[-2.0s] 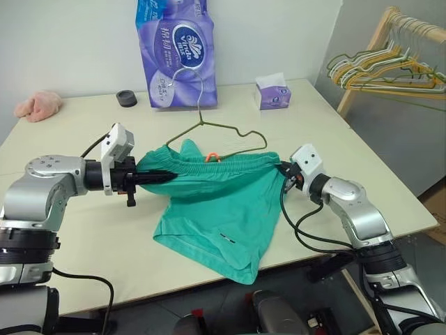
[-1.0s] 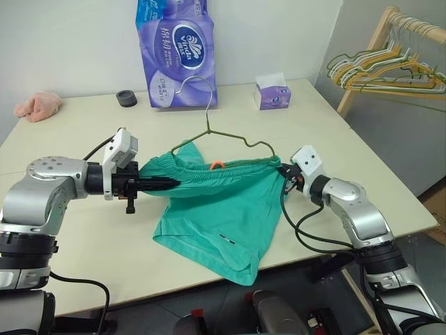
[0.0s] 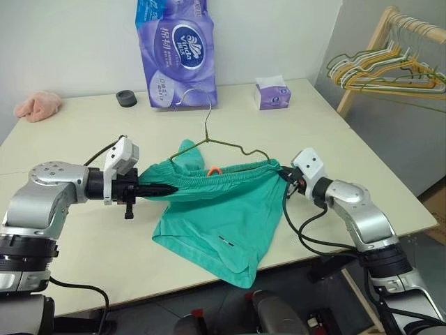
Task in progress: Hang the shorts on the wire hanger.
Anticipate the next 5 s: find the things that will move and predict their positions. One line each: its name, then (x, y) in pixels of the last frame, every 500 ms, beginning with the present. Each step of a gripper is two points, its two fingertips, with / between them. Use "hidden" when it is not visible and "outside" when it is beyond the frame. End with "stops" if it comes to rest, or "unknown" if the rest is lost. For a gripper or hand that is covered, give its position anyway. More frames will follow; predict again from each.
teal shorts: (217, 211) (220, 213) (220, 209) (222, 206) (224, 202) (226, 196) (225, 198) (225, 200) (224, 199) (224, 198) (221, 194)
green wire hanger: (215, 147) (213, 157) (206, 156) (206, 154) (207, 152) (202, 151) (198, 160) (196, 166) (195, 166) (196, 168) (184, 165)
left gripper: (177, 188)/(179, 189) (174, 195)/(176, 197) (169, 194)/(171, 195) (172, 188)/(174, 189) (174, 182)/(176, 184) (169, 180)/(172, 182) (165, 185)/(167, 186) (162, 187)/(164, 189) (161, 189)/(163, 190) (160, 191)/(162, 192) (155, 184)/(157, 186)
right gripper: (277, 167)/(276, 170) (279, 166)/(277, 169) (273, 155)/(272, 159) (273, 153)/(272, 157) (273, 152)/(272, 154) (272, 145)/(271, 151) (273, 156)/(272, 168) (270, 170)/(267, 180) (268, 176)/(266, 179) (280, 163)/(278, 166) (265, 155)/(263, 161)

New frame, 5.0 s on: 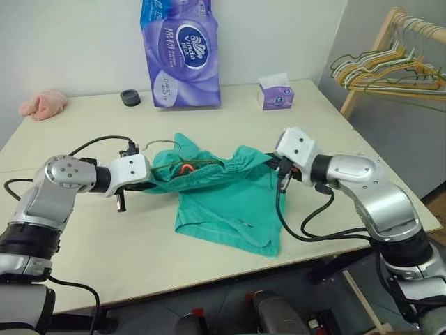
teal shorts: (221, 194) (221, 193) (222, 194) (222, 193) (222, 193) (222, 193) (222, 195) (222, 195) (223, 194) (232, 188) (277, 178)
green wire hanger: (184, 165) (187, 163) (192, 163) (196, 162) (198, 169) (201, 169) (203, 170) (204, 176) (222, 161) (249, 144) (318, 130)
left gripper: (155, 184)/(157, 186) (162, 189)/(164, 191) (169, 192)/(171, 193) (170, 192)/(173, 193) (170, 196)/(172, 198) (171, 194)/(174, 195) (172, 195)/(174, 196) (173, 198)/(176, 200) (128, 159)/(143, 169) (121, 151)/(139, 161) (176, 152)/(192, 169)
right gripper: (265, 155)/(263, 161) (257, 161)/(252, 172) (279, 144)/(273, 170) (258, 150)/(256, 176) (269, 146)/(267, 175) (256, 158)/(257, 190) (245, 167)/(247, 186) (246, 174)/(246, 179) (263, 180)/(261, 185) (282, 181)/(279, 187) (331, 180)/(327, 185)

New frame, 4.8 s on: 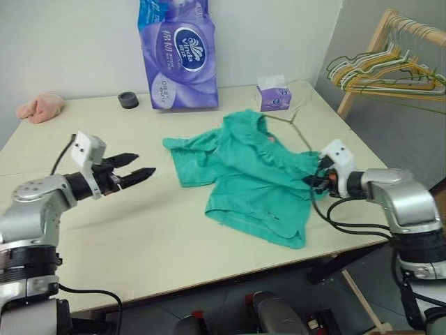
teal shorts: (251, 175) (316, 182) (374, 179) (411, 168) (424, 164) (421, 162) (421, 162) (421, 164) (422, 166) (436, 211) (445, 248)
green wire hanger: (284, 128) (369, 132) (420, 135) hidden hidden hidden hidden hidden hidden hidden hidden
left gripper: (139, 156)/(156, 168) (232, 147)/(245, 170) (305, 133)/(317, 165) (353, 107)/(368, 144) (394, 81)/(411, 123) (404, 84)/(422, 123) (400, 87)/(417, 124) (392, 89)/(408, 125) (277, 108)/(305, 126) (141, 145)/(180, 146) (100, 161)/(141, 158)
right gripper: (305, 174)/(302, 179) (370, 188)/(366, 192) (408, 195)/(404, 200) outside outside outside outside outside (372, 104)/(334, 120) (311, 132)/(282, 146) (268, 151)/(245, 164)

